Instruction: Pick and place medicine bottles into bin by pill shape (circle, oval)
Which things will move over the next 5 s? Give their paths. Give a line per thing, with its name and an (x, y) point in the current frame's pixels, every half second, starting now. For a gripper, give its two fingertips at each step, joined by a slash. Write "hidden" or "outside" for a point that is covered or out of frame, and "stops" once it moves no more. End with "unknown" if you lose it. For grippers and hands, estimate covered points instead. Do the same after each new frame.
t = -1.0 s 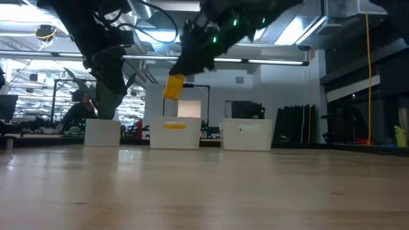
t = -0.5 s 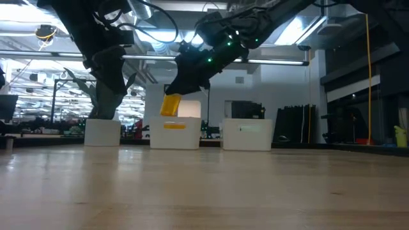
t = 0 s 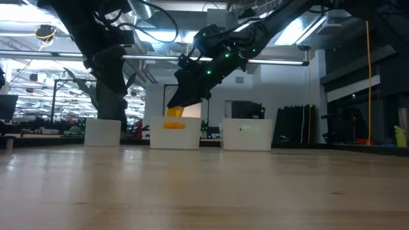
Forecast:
orange medicine bottle: (174, 116) (171, 125) hidden hidden hidden hidden hidden hidden hidden hidden hidden
robot's left gripper: (120, 93)/(126, 94) (120, 93)/(126, 94) (120, 93)/(126, 94) (120, 93)/(125, 95) (111, 79)/(116, 77) (110, 45)/(114, 37) (119, 54)/(120, 42) (115, 57)/(111, 45) (113, 64)/(108, 53) stops
robot's right gripper: (169, 107)/(175, 108) (168, 112)/(176, 113) (172, 102)/(182, 105) (237, 79)/(240, 84) (287, 43)/(286, 58) (318, 36)/(302, 58) (337, 35)/(313, 55) (337, 41)/(313, 57) (337, 41)/(313, 57) (337, 40)/(313, 56) (355, 32)/(326, 51)

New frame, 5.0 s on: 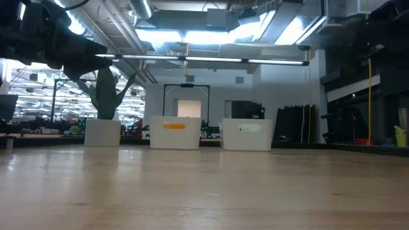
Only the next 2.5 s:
robot's right gripper: (355, 32)/(326, 51) (349, 41)/(323, 59) stops

